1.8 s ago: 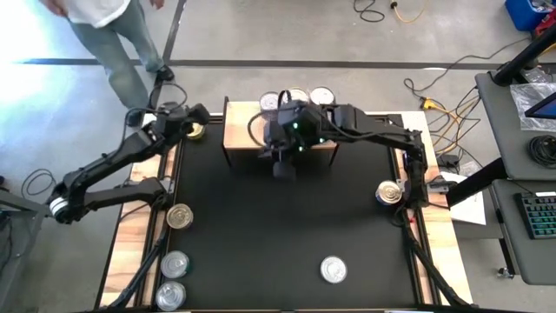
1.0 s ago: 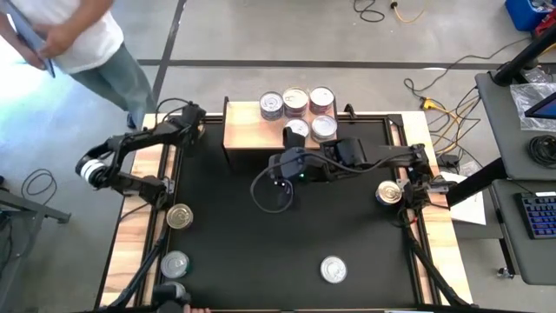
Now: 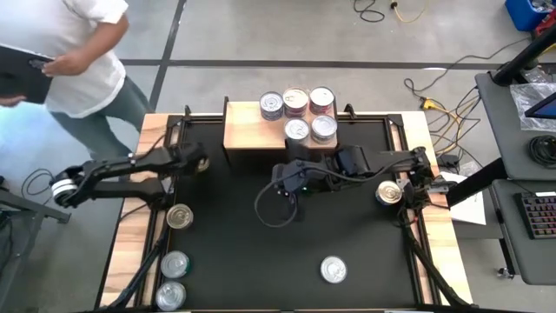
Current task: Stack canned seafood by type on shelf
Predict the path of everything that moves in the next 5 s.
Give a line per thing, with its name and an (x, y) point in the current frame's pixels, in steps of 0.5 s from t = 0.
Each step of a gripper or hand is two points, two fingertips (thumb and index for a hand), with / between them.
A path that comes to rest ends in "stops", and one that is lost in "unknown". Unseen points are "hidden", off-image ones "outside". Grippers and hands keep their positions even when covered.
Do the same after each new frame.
gold can: (199, 163) (217, 189) (221, 189) (221, 190) (221, 190) (221, 190) (221, 190) (223, 194) (226, 198) hidden hidden
pale gold pull-tab can: (180, 217) (181, 217) (199, 206) stops
left gripper: (197, 154)/(202, 171) (211, 178)/(218, 198) (217, 181)/(224, 200) (213, 179)/(219, 199) (211, 173)/(219, 192) (218, 178)/(223, 198) (220, 180)/(224, 200) (221, 181)/(224, 200) (229, 189)/(231, 209) (240, 200)/(239, 221) (251, 211)/(246, 232)
right gripper: (270, 180)/(273, 190) (265, 184)/(268, 195) (249, 160)/(251, 165) (248, 165)/(249, 170) (249, 170)/(250, 174) (261, 182)/(263, 187) (268, 190)/(270, 195) (269, 191)/(271, 197) (271, 195)/(274, 202) (274, 196)/(278, 206) (278, 198)/(283, 210)
human hand on the left: (23, 97)/(15, 105) (41, 104)/(31, 123) (59, 79)/(50, 98) (120, 40)/(111, 57) (158, 41)/(154, 55) (162, 47)/(171, 56) (158, 37)/(175, 44) (145, 10)/(162, 18) (142, 1)/(156, 5) outside outside
human hand on the right: (47, 63)/(43, 72) (48, 42)/(45, 57) (89, 19)/(87, 37) outside outside outside (220, 15)/(215, 27) (197, 8)/(191, 14) (181, 1)/(174, 3) outside outside

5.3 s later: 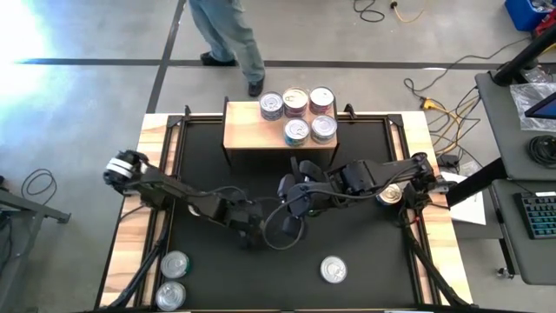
gold can: hidden hidden hidden (265, 230) (265, 230) (267, 230) (272, 232) (270, 225) (266, 213) (251, 179) (249, 151)
left gripper: (258, 217)/(251, 239) (250, 221)/(241, 243) (241, 225)/(232, 248) (237, 229)/(227, 252) (244, 230)/(234, 253) (256, 222)/(247, 246) (268, 220)/(262, 243) (268, 214)/(262, 237) (265, 202)/(260, 225) (249, 167)/(248, 191) (248, 139)/(248, 163)
right gripper: (280, 199)/(286, 212) (288, 204)/(295, 220) (296, 209)/(304, 228) (298, 212)/(305, 234) (285, 214)/(293, 240) (280, 218)/(287, 244) (272, 219)/(280, 244) (271, 214)/(279, 239) (271, 205)/(278, 229) (274, 178)/(279, 199) (261, 147)/(263, 167)
human hand on the left: outside outside outside outside outside (16, 8)/(31, 14) (36, 23)/(54, 40) (62, 18)/(78, 37) (81, 19)/(96, 37) (76, 39)/(90, 50) outside
human hand on the right: outside outside outside (165, 18)/(168, 30) (124, 25)/(128, 40) (119, 36)/(123, 51) (139, 41)/(142, 57) (146, 47)/(147, 61) (145, 50)/(146, 62) (115, 37)/(114, 50) (66, 30)/(65, 43)

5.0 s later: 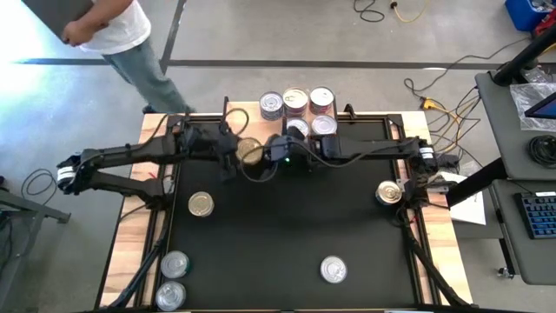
gold can: (249, 151) (253, 137) (261, 133) (266, 132) (267, 132) (268, 132) (269, 132) (272, 132) (272, 132) (269, 130) (268, 130)
left gripper: (248, 139)/(248, 163) (251, 125)/(255, 149) (258, 122)/(264, 144) (261, 122)/(267, 143) (261, 122)/(267, 143) (260, 121)/(266, 144) (255, 121)/(258, 137) (254, 126)/(256, 131) (256, 128)/(258, 131) (252, 125)/(254, 128) (252, 124)/(253, 127)
right gripper: (261, 147)/(263, 167) (255, 128)/(258, 148) (257, 124)/(260, 143) (262, 123)/(264, 142) (265, 123)/(267, 142) (266, 123)/(268, 143) (265, 122)/(268, 141) (273, 122)/(275, 135) (285, 124)/(286, 131) stops
human hand on the right: (66, 30)/(65, 43) (45, 40)/(47, 52) outside outside (4, 21)/(7, 31) (33, 4)/(40, 11) (36, 2)/(43, 4) outside outside outside outside

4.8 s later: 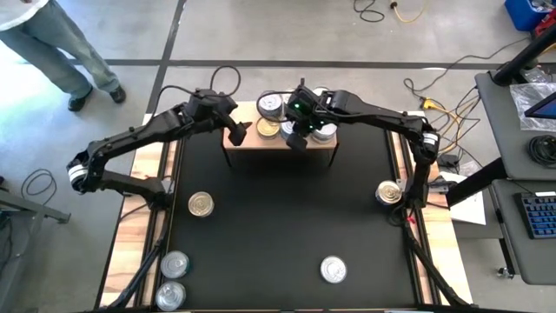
left gripper: (249, 123)/(251, 125) (255, 126)/(257, 129) (261, 129)/(262, 132) (261, 128)/(263, 130) (248, 132)/(250, 135) (218, 189)/(221, 191) (188, 246)/(191, 247) (171, 285)/(175, 285) (176, 293)/(178, 294) (178, 288)/(173, 297) (179, 283)/(168, 301)
right gripper: (283, 124)/(285, 130) (289, 124)/(290, 129) (295, 123)/(296, 128) (297, 125)/(297, 130) (293, 134)/(294, 139) (289, 150)/(290, 155) (285, 165)/(287, 171) (292, 183)/(295, 192) (312, 200)/(317, 216) (317, 200)/(324, 219) (322, 200)/(330, 222)
human hand on the right: outside outside outside (30, 5)/(37, 10) (19, 12)/(25, 21) (30, 22)/(38, 31) (42, 32)/(51, 40) (72, 36)/(82, 43) (120, 30)/(128, 38) outside outside

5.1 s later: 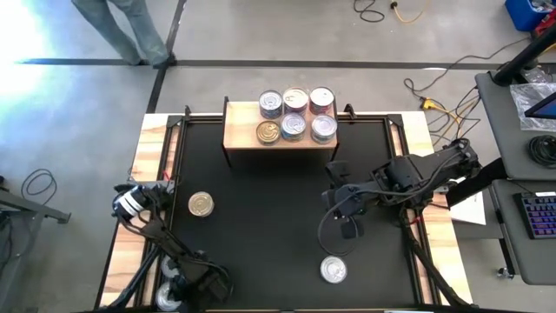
silver can: (171, 296) hidden (285, 224) (287, 222) (283, 224) (274, 229) (266, 233) stops
left gripper: (180, 282)/(167, 302) (243, 267)/(226, 287) (276, 231)/(269, 254) (261, 243)/(252, 265) (253, 245)/(243, 267) (250, 241)/(241, 264) (247, 236)/(238, 260) (250, 233)/(245, 258) (253, 227)/(252, 255) (256, 222)/(258, 253) (260, 221)/(260, 250)
right gripper: (323, 200)/(331, 223) (323, 200)/(331, 223) (315, 203)/(323, 226) (294, 207)/(303, 231) (281, 211)/(291, 236) (273, 215)/(282, 240) (265, 219)/(274, 244) stops

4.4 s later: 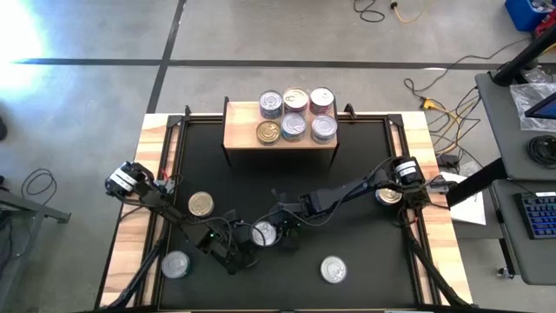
silver can: (263, 233) (264, 233) (264, 232) (264, 232) (265, 231) (265, 231) (265, 231) (264, 228) (252, 217) (243, 193) (249, 158)
left gripper: (255, 223)/(258, 253) (259, 221)/(260, 251) (262, 219)/(262, 248) (265, 218)/(263, 246) (267, 218)/(262, 244) (267, 218)/(262, 244) (267, 218)/(262, 244) (265, 215)/(261, 242) (254, 204)/(249, 230) (244, 179)/(241, 206) (247, 145)/(249, 171)
right gripper: (262, 220)/(272, 245) (262, 220)/(271, 245) (261, 220)/(271, 245) (261, 220)/(270, 244) (261, 220)/(270, 244) (261, 219)/(270, 244) (260, 217)/(271, 246) (261, 213)/(272, 244) (267, 205)/(278, 235) (273, 187)/(281, 217) (275, 155)/(279, 180)

